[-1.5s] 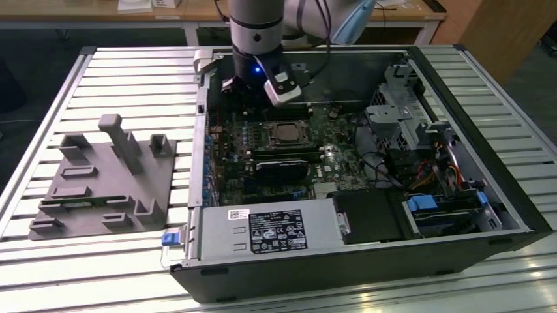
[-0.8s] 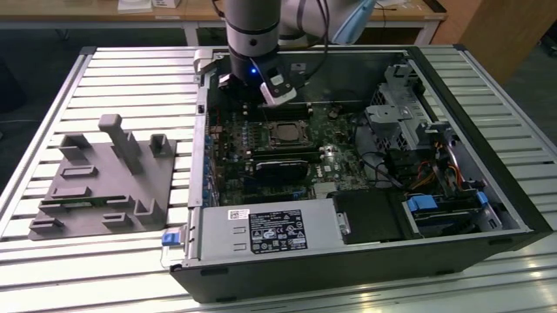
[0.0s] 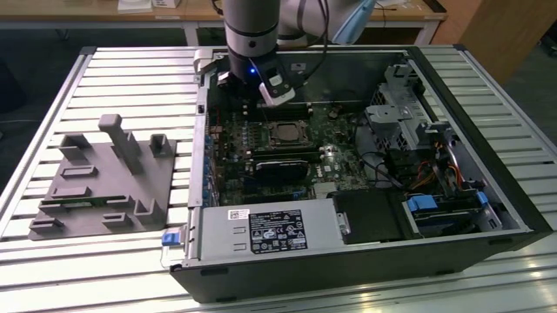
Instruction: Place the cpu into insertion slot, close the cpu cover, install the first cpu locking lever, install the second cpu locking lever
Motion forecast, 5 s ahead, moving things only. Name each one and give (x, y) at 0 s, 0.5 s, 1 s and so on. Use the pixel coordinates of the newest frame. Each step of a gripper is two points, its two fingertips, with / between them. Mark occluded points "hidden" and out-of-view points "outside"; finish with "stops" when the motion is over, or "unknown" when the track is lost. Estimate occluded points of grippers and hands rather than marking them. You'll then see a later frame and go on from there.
metal cpu locking lever: (263, 110) (265, 110) (268, 109) (271, 109) (277, 112) (283, 115) stops
gripper: (255, 112)/(255, 112) (256, 111)/(256, 111) (260, 111)/(260, 111) (269, 110)/(269, 110) (277, 110)/(277, 110) (277, 110)/(277, 110) (282, 110)/(282, 110) (285, 111)/(284, 111) (285, 113)/(285, 113) stops

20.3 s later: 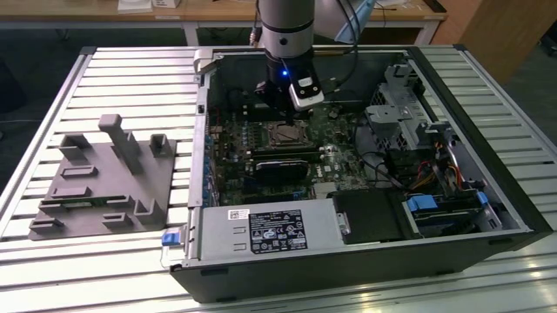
gripper: (291, 127)/(291, 127) (292, 128)/(291, 128) (292, 130)/(292, 130) (293, 133)/(292, 132) (293, 135)/(293, 135) (294, 138)/(293, 138) stops

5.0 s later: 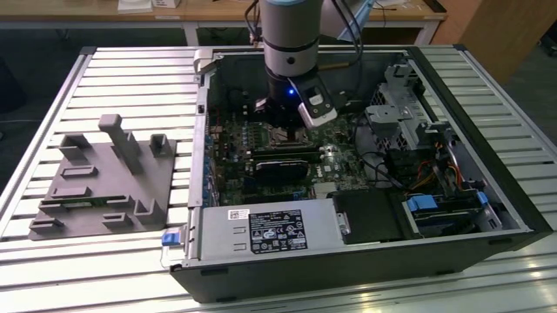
gripper: (292, 141)/(292, 141) (289, 143)/(289, 143) (287, 144)/(287, 144) (285, 145)/(285, 145) (284, 146)/(283, 146) (282, 145)/(282, 145) (281, 146)/(281, 146) (279, 147)/(279, 147) (276, 147)/(276, 147) stops

